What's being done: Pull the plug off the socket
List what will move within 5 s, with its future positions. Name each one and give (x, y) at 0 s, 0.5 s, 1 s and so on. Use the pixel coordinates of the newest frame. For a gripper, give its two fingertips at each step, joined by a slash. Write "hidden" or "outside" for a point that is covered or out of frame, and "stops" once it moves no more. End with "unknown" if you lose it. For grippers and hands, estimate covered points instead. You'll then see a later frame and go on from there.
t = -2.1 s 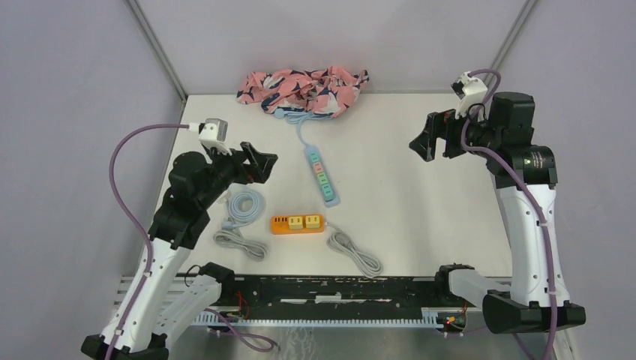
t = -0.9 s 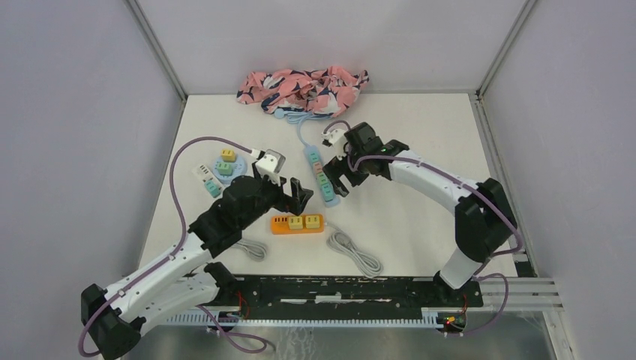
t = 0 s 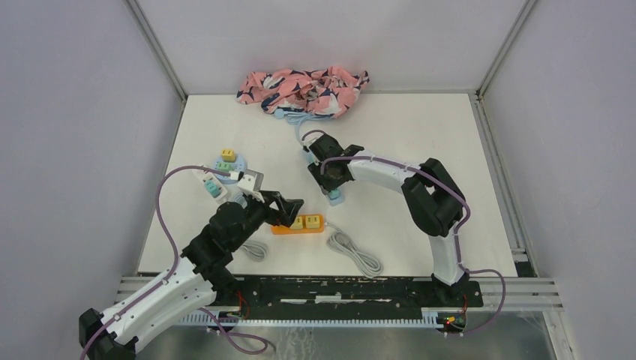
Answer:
orange power strip: (297, 224) (297, 224) (297, 224) (297, 224) (297, 224) (297, 224) (299, 223) (305, 221) (348, 222) stops
yellow plug: (295, 222) hidden hidden hidden (295, 222) (295, 222) (297, 221) (303, 219) (348, 219) (351, 215) (351, 215)
yellow plug: (312, 222) (312, 222) (312, 222) (312, 222) (312, 222) (312, 222) hidden hidden hidden hidden (367, 213)
long light blue power strip: (324, 175) (346, 180) (367, 185) (367, 185) (367, 185) (367, 185) hidden hidden (367, 185) stops
robot's left gripper: (280, 193)/(302, 199) (296, 196)/(314, 208) (300, 197)/(316, 213) (298, 187)/(316, 204) (275, 165)/(301, 181) (232, 169)/(262, 174) (227, 168)/(257, 172) (232, 169)/(261, 174) (265, 166)/(288, 174) (305, 195)/(321, 210) (305, 195)/(322, 210)
robot's right gripper: (327, 188)/(337, 182) (379, 187)/(383, 177) (385, 206)/(387, 183) (373, 196)/(374, 170) (346, 225)/(338, 197) (327, 236)/(320, 209) (312, 235)/(310, 210) (315, 227)/(314, 213) (363, 225)/(360, 211) (370, 230)/(365, 208) (378, 227)/(375, 199)

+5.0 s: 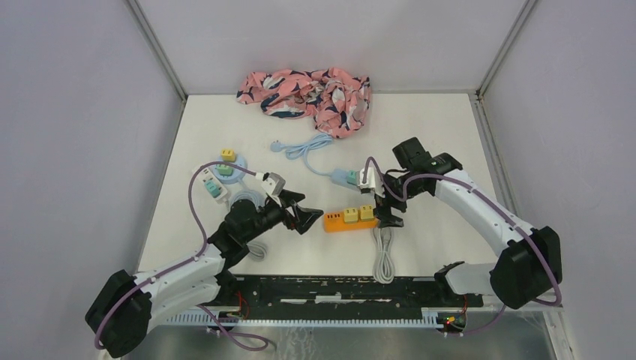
robot's left gripper: (305, 195)/(322, 210) (304, 196)/(322, 210) (305, 199)/(320, 215) (304, 200)/(320, 213) (304, 201)/(320, 214) (306, 204)/(322, 218) (307, 204)/(323, 218) (310, 206)/(324, 221) (318, 212)/(331, 231) (313, 195)/(329, 216) (313, 207)/(328, 227)
robot's right gripper: (378, 226)/(375, 199) (386, 240)/(383, 214) (387, 249)/(386, 225) (365, 260)/(363, 256) (384, 252)/(383, 251) (409, 241)/(408, 238) (370, 261)/(369, 260) (394, 259)/(393, 258) (403, 245)/(402, 243) (363, 217)/(355, 186) (343, 211)/(341, 186)

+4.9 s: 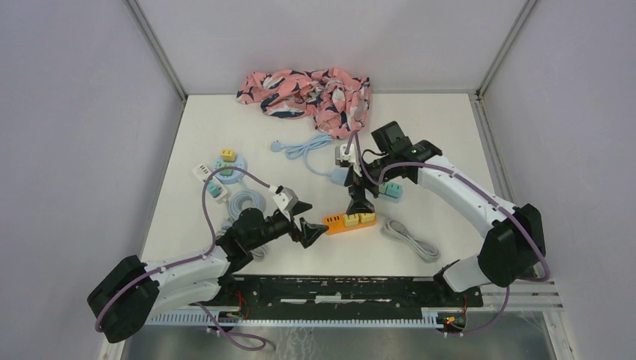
yellow plug: (351, 219) (351, 219) (351, 219) (351, 219) (351, 219) (353, 219) (354, 222) (354, 224) (354, 222) (354, 214) (361, 195)
robot's left gripper: (312, 206)/(328, 226) (319, 216)/(332, 237) (325, 216)/(335, 238) (332, 213)/(340, 231) (334, 216)/(341, 230) (335, 219)/(342, 233) (334, 221)/(341, 235) (334, 223)/(340, 237) (333, 224)/(340, 238) (332, 223)/(339, 237) (329, 218)/(340, 237)
robot's right gripper: (346, 212)/(345, 186) (351, 220)/(344, 193) (358, 229)/(349, 204) (354, 232)/(345, 211) (352, 226)/(347, 211) (351, 225)/(348, 218) (352, 226)/(349, 219) (350, 228)/(347, 221) (349, 229)/(346, 223) (351, 223)/(348, 216) (360, 195)/(359, 189)

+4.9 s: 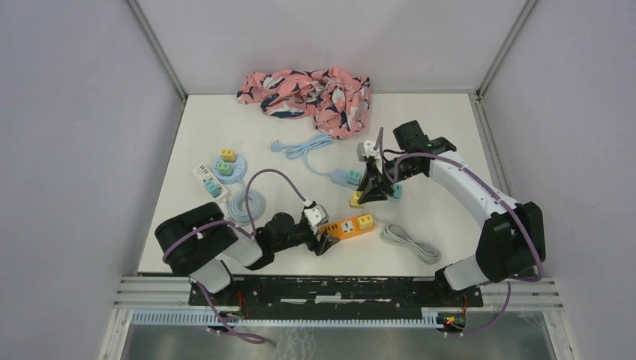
yellow plug: (357, 200) (391, 166) (406, 150) (408, 146) stops
robot's left gripper: (329, 220)/(339, 239) (324, 205)/(338, 227) (317, 205)/(332, 227) (313, 207)/(328, 228) (313, 208)/(328, 229) (317, 206)/(332, 227) (321, 208)/(336, 228) (325, 214)/(340, 233) stops
robot's right gripper: (357, 200)/(356, 193) (391, 156)/(394, 154) (409, 147)/(414, 149) (407, 137)/(415, 143) (415, 130)/(427, 133) (409, 136)/(419, 127) (390, 190)/(391, 168) (385, 209)/(385, 183) (382, 230)/(377, 202) (370, 238)/(364, 214) (364, 232)/(361, 219)

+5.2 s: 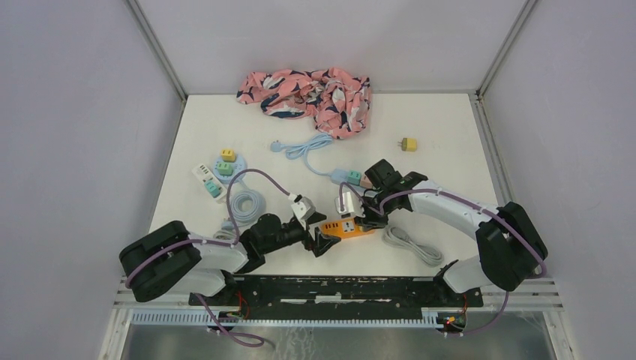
yellow plug: (365, 221) (364, 230) (364, 232) (364, 232) (364, 232) (364, 232) (364, 231) (364, 230) (378, 195) (398, 163) (406, 154)
robot's left gripper: (327, 217)/(340, 238) (333, 223)/(343, 249) (340, 233)/(348, 252) (343, 234)/(349, 249) (343, 234)/(349, 249) (344, 233)/(349, 248) (342, 235)/(348, 249) (342, 234)/(348, 249) (339, 228)/(350, 250) (332, 208)/(347, 230) (299, 161)/(321, 177)
robot's right gripper: (364, 228)/(362, 221) (363, 239)/(359, 232) (364, 240)/(360, 233) (364, 238)/(361, 230) (363, 238)/(360, 231) (365, 236)/(363, 229) (363, 237)/(361, 229) (363, 237)/(360, 230) (377, 199)/(377, 192) (395, 168)/(399, 164) (403, 138)/(409, 138)

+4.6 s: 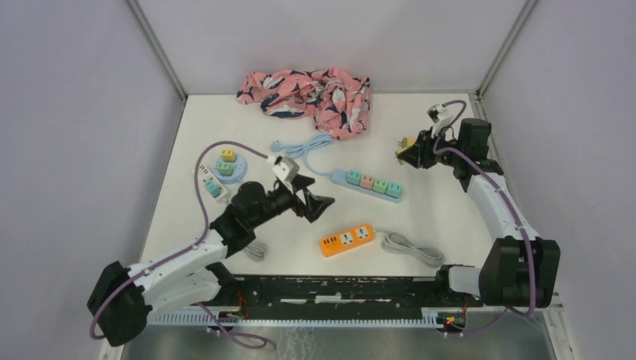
yellow plug: (403, 154) (407, 154) (411, 155) (415, 155) (416, 157) (417, 157) (417, 157) (417, 157) hidden (417, 157) (417, 157)
robot's left gripper: (316, 181)/(334, 199) (285, 170)/(309, 185) (273, 182)/(297, 195) (272, 181)/(297, 195) stops
robot's right gripper: (400, 155)/(405, 152) (405, 134)/(411, 135) (416, 141)/(421, 144) (411, 153)/(417, 158) (413, 147)/(424, 156) (421, 137)/(433, 141) (398, 150)/(404, 140) (378, 200)/(374, 173) (369, 229)/(358, 201) (361, 244)/(347, 217) (351, 251)/(338, 225)

